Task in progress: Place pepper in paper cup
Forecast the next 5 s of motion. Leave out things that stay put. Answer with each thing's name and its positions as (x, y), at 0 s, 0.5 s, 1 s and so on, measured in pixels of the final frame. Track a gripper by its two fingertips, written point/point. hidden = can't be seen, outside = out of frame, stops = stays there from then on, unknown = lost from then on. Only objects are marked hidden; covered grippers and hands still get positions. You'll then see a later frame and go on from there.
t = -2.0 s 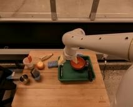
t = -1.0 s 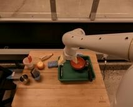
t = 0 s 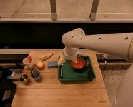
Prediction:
robot's right gripper: (61, 64)/(76, 62) (54, 59)/(69, 55) (40, 56)/(53, 49) (38, 56)/(52, 49) (36, 55)/(49, 49) (28, 56)/(41, 50) (26, 57)/(38, 50) (25, 58)/(36, 52) (23, 60)/(34, 54) (27, 59)/(31, 57) (28, 56)/(29, 56)

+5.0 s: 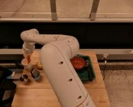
red pepper: (29, 60) (28, 58) (26, 57) (25, 56) (25, 59) (25, 61) (25, 61) (25, 61) (27, 61) (29, 60) (28, 60)
white paper cup: (27, 64) (27, 64) (27, 64) (26, 64) (26, 65) (24, 66) (23, 66) (23, 66) (25, 66) (26, 67) (25, 66)
robot's right gripper: (28, 56)/(29, 56) (28, 51)/(28, 51) (25, 49)/(26, 49) (25, 51)/(26, 50) (25, 54)/(26, 54) (22, 59)/(27, 56) (22, 59)/(27, 56) (22, 59)/(27, 56) (24, 59)/(29, 56) (27, 59)/(32, 56) (26, 57)/(31, 55)

